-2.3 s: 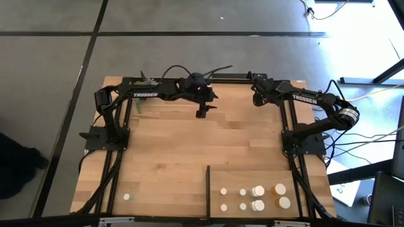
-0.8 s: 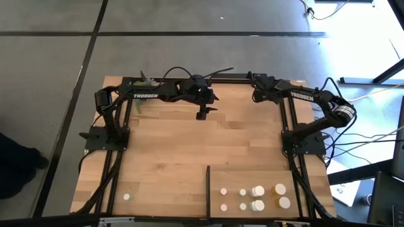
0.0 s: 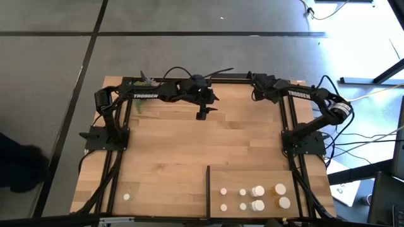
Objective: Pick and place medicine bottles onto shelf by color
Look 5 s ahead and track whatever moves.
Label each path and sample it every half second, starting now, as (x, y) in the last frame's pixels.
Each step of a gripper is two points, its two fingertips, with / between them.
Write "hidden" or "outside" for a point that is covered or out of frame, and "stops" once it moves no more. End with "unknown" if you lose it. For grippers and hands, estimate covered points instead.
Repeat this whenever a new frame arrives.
robot's right gripper: (270, 91)/(280, 89) (267, 92)/(277, 91) (265, 90)/(275, 88) (264, 88)/(274, 86) (263, 90)/(272, 87) (263, 90)/(271, 87) (262, 90)/(270, 88) (263, 91)/(270, 88) (259, 93)/(267, 89) (253, 94)/(260, 90) (257, 94)/(263, 90)

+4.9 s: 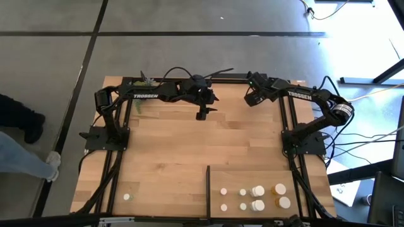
large white bottle: hidden hidden hidden hidden hidden hidden hidden hidden (251, 142) (254, 154) (255, 169)
robot's left gripper: (218, 101)/(217, 110) (218, 101)/(217, 110) (218, 101)/(217, 110) (218, 101)/(217, 110) (217, 102)/(216, 111) (214, 105)/(212, 114) (206, 109)/(204, 118) (204, 124)/(201, 133) (202, 146)/(198, 156) (200, 156)/(196, 166) (200, 164)/(196, 175)
robot's right gripper: (256, 94)/(263, 89) (260, 94)/(266, 90) (260, 94)/(267, 90) (260, 94)/(267, 90) (255, 98)/(261, 93) (251, 100)/(257, 94) (247, 111)/(252, 106) (249, 127)/(253, 121) (251, 142)/(254, 134) (255, 155)/(257, 147) (258, 170)/(260, 162)

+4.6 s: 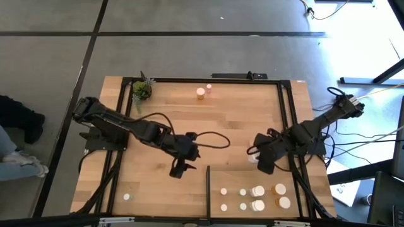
large white bottle: (254, 158) (256, 172) (255, 174) stops
robot's left gripper: (199, 158)/(196, 168) (201, 165)/(196, 176) (201, 166)/(197, 177) (201, 167)/(196, 177) (200, 169)/(195, 180) (200, 169)/(195, 180) (195, 171)/(191, 182) (173, 174)/(172, 185) (146, 182)/(149, 191) (147, 185)/(149, 195) (145, 188)/(148, 198)
robot's right gripper: (256, 158)/(258, 150) (258, 173)/(259, 164) (256, 178)/(257, 170) (255, 178)/(257, 170) (255, 181)/(257, 170) (255, 182)/(256, 171) (250, 177)/(251, 165) (246, 173)/(247, 161) (244, 174)/(245, 162) stops

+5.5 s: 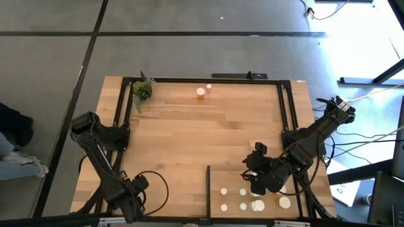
robot's left gripper: (129, 191)/(134, 200) (126, 190)/(131, 198) (122, 192)/(128, 200) (124, 192)/(130, 199) (123, 192)/(129, 200) (125, 194)/(129, 199) (133, 190)/(135, 194) (150, 174)/(152, 178) (174, 143)/(176, 148) (193, 115)/(193, 120) (205, 117)/(204, 121)
robot's right gripper: (241, 175)/(243, 163) (241, 174)/(242, 162) (241, 174)/(242, 162) (241, 174)/(242, 162) (241, 174)/(242, 162) (241, 174)/(242, 162) (240, 174)/(242, 161) (240, 173)/(242, 160) (240, 161)/(242, 149) (241, 152)/(244, 140) (240, 142)/(244, 130)

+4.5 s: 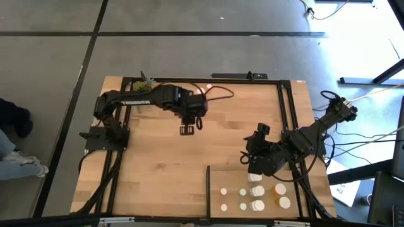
robot's left gripper: (193, 115)/(193, 120) (205, 117)/(204, 121) (209, 121)/(208, 125) (214, 122)/(212, 126) (212, 122)/(211, 126) (205, 123)/(204, 127) (199, 125)/(199, 129) (200, 124)/(200, 128) (201, 125)/(200, 129) (201, 123)/(200, 131) (200, 118)/(200, 128)
robot's right gripper: (241, 152)/(244, 140) (240, 142)/(244, 130) (240, 132)/(245, 121) (240, 133)/(245, 121) (240, 134)/(245, 123) (240, 140)/(244, 129) stops

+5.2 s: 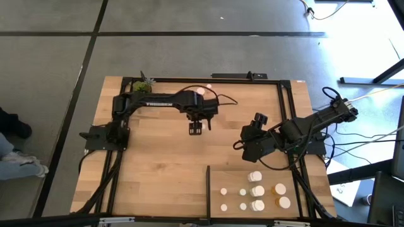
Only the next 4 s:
robot's left gripper: (197, 114)/(197, 124) (190, 114)/(191, 125) (175, 126)/(176, 137) (166, 126)/(168, 137) (164, 127)/(166, 138) stops
robot's right gripper: (239, 141)/(243, 129) (238, 141)/(242, 130) (237, 142)/(240, 130) (228, 143)/(230, 131) (210, 130)/(210, 119) (202, 131)/(201, 121) stops

